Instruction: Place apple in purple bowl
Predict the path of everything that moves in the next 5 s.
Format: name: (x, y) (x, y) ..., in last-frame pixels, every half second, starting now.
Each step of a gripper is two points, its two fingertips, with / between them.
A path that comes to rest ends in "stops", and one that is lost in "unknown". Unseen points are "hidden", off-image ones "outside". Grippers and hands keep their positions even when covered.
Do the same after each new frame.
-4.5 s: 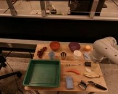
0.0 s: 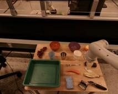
robot's right gripper: (87, 67)/(83, 55) (87, 63)/(83, 52) (89, 60)/(86, 49) (88, 59)/(85, 48) (88, 58)/(85, 48) (89, 59)/(86, 49) (89, 60)/(87, 50) (89, 60)/(87, 50) (89, 59)/(87, 49) (89, 58)/(87, 48) (88, 56)/(87, 46)

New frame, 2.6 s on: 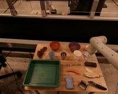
robot's right gripper: (89, 59)/(86, 49) (89, 60)/(87, 50) (89, 60)/(86, 50) (89, 59)/(87, 49) (89, 58)/(87, 48) (88, 55)/(87, 45) (89, 54)/(88, 44) (88, 53)/(88, 43) (87, 51)/(87, 41) (87, 50)/(87, 41) (88, 52)/(88, 43)

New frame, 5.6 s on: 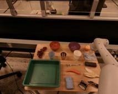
orange-red apple: (87, 48) (87, 48) (87, 48) (87, 48) (87, 48) (87, 47) (87, 46) (87, 46) (87, 46) (88, 46) (87, 45)
robot's right gripper: (89, 53)/(89, 44) (90, 54)/(90, 44) (89, 53)/(89, 44) (87, 51)/(88, 42) (87, 50)/(87, 41) (88, 49)/(88, 41) (88, 49)/(88, 42) (88, 48)/(88, 44) (89, 45)/(89, 45) (90, 45)/(90, 44) (89, 44)/(89, 44)

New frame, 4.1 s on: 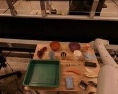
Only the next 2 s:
orange-red apple: (87, 46) (88, 46) (86, 45) (85, 44) (83, 43)
robot's right gripper: (89, 45)/(89, 45) (89, 44)/(89, 44) (88, 44)/(88, 43) (86, 43)/(86, 42) (84, 42)/(84, 41)

